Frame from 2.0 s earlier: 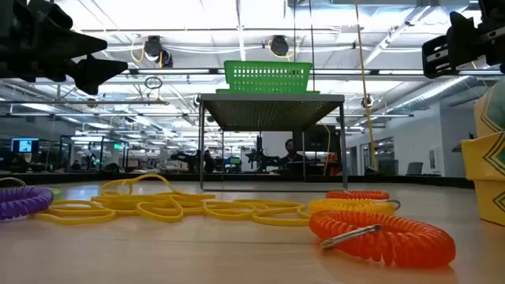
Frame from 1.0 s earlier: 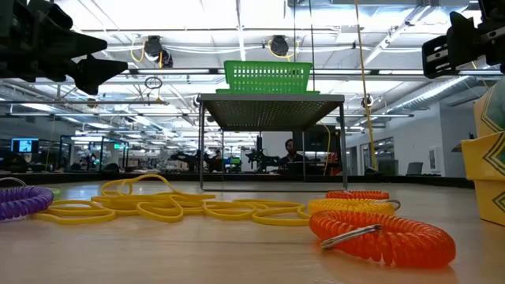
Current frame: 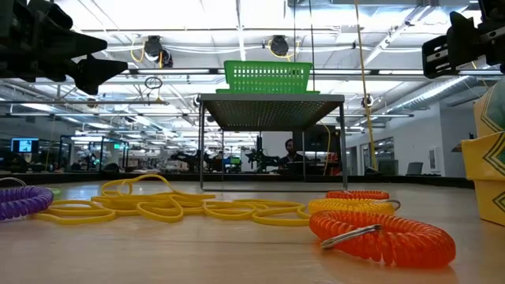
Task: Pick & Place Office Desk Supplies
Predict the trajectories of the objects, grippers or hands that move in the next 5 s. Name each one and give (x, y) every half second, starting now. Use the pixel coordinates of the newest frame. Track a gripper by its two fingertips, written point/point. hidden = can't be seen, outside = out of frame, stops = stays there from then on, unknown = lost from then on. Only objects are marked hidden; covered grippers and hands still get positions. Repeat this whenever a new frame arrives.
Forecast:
robot's right gripper: (487, 18)/(452, 36) (487, 18)/(452, 36) (480, 20)/(447, 29) outside/(425, 21) (416, 20)/(402, 39) outside/(393, 8) outside/(432, 49) outside outside outside outside

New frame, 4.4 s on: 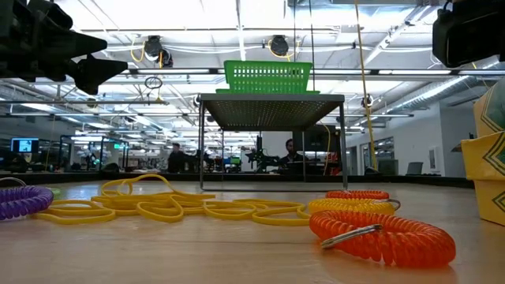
yellow crayon box: (496, 109) (496, 103) (496, 96) (474, 79) (368, 17) (323, 19) (293, 36) (263, 53) (262, 58) (264, 64) (261, 64)
robot's right gripper: outside outside outside outside outside outside outside (268, 23)/(268, 23) (273, 35)/(273, 35) (273, 35)/(274, 38) (272, 30)/(275, 39)

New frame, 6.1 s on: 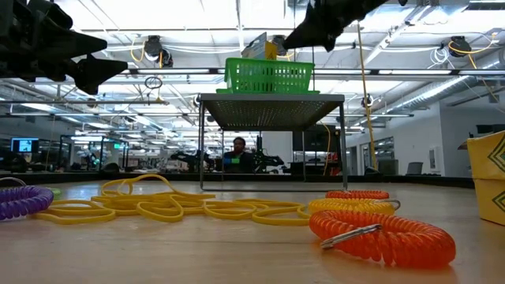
yellow crayon box: (260, 63) (258, 62) (251, 65) (244, 73) (245, 76) (245, 76) (248, 77) (253, 82) stops
robot's right gripper: (286, 48)/(286, 48) (281, 64)/(281, 64) (268, 69)/(268, 69) (267, 65)/(267, 65) (279, 24)/(279, 24) (246, 21)/(246, 21) (240, 63)/(240, 63) (253, 32)/(253, 32) outside outside outside

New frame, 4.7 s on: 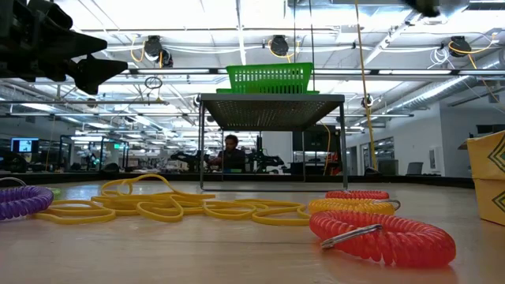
yellow crayon box: (494, 156) (494, 156) (494, 156) (494, 156) (494, 156) (494, 155) (469, 85) (339, 33) (254, 14) (270, 50) (270, 60)
robot's right gripper: outside outside outside outside outside outside outside outside outside (278, 20)/(278, 20) (277, 35)/(277, 35)

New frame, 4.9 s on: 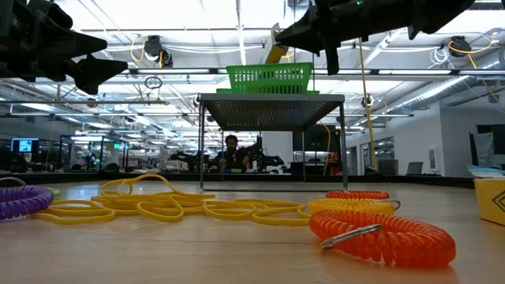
yellow crayon box: (271, 60) (267, 58) (270, 59) (277, 63) (275, 66) (275, 66) (275, 69) stops
robot's right gripper: (279, 39)/(279, 39) (276, 30)/(276, 30) (275, 29)/(277, 37) (274, 19)/(276, 33) (271, 2)/(273, 12) (290, 41)/(292, 41) (291, 49)/(291, 48) (291, 41)/(291, 41) (290, 41)/(289, 41) (279, 66)/(279, 58) (282, 60)/(282, 59)

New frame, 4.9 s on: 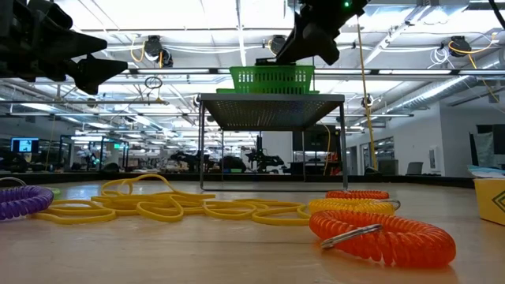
yellow crayon box: (275, 74) (267, 61) (259, 36) (263, 39) (270, 46) (280, 49) (272, 55) (265, 57) (267, 60) (271, 62) (268, 69)
green plastic basket: (272, 80) (268, 78) (265, 76) (265, 76) (265, 76) (265, 76) (265, 76) (265, 76) (264, 75) (269, 72) (267, 70)
robot's right gripper: (282, 61)/(282, 59) (270, 43)/(270, 43) (265, 5)/(265, 5) (273, 8)/(273, 8) (277, 15)/(277, 15) (292, 28)/(292, 28) (278, 32)/(278, 32) (274, 37)/(274, 37) (289, 40)/(289, 40) (288, 46)/(288, 46) (289, 64)/(289, 64)

